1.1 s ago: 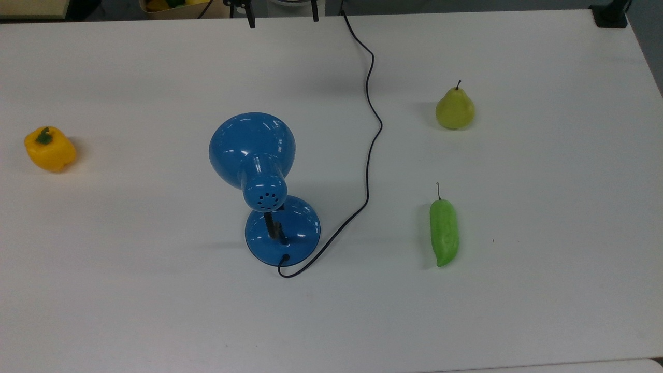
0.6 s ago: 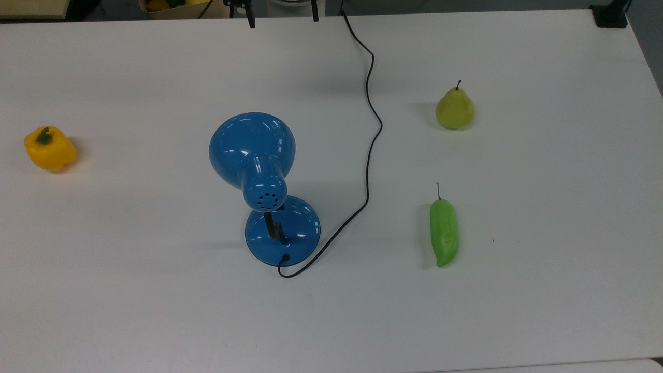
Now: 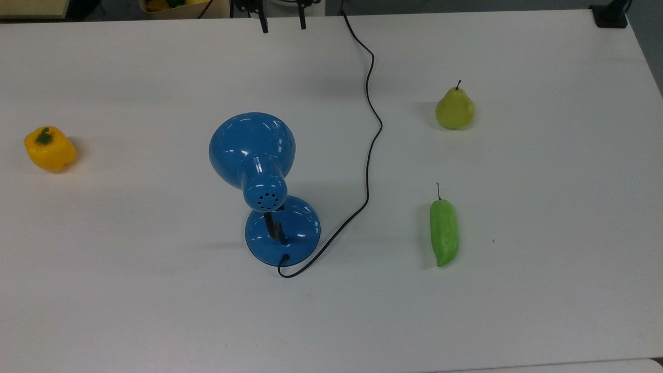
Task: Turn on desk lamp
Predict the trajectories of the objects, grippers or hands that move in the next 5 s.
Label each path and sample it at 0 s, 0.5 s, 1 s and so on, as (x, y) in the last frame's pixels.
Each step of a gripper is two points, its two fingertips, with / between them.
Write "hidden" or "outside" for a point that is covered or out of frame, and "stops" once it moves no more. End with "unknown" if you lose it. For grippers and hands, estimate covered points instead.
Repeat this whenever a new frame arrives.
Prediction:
black two-finger gripper: (265, 32)/(304, 29) (280, 32)/(289, 32) (287, 42)/(292, 41) (288, 74)/(293, 73) (284, 119)/(288, 118) (282, 157)/(286, 156) (277, 184)/(281, 183) (276, 201)/(280, 200) (275, 210)/(279, 209) stops

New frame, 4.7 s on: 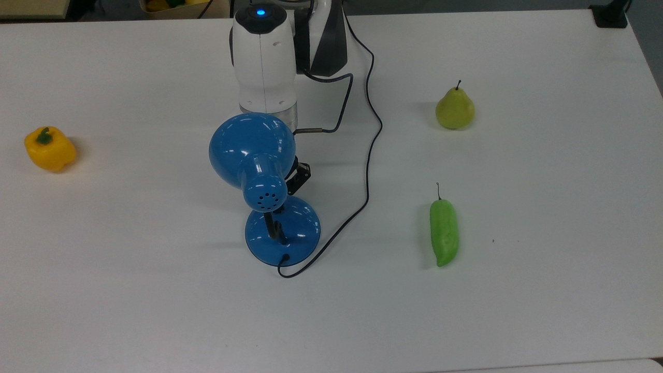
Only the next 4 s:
black two-finger gripper: (277, 212)/(281, 211) (277, 212)/(281, 211) (277, 213)/(281, 212) (276, 214)/(280, 213) (271, 204)/(275, 203) (262, 155)/(282, 153) (252, 59)/(304, 57) outside outside

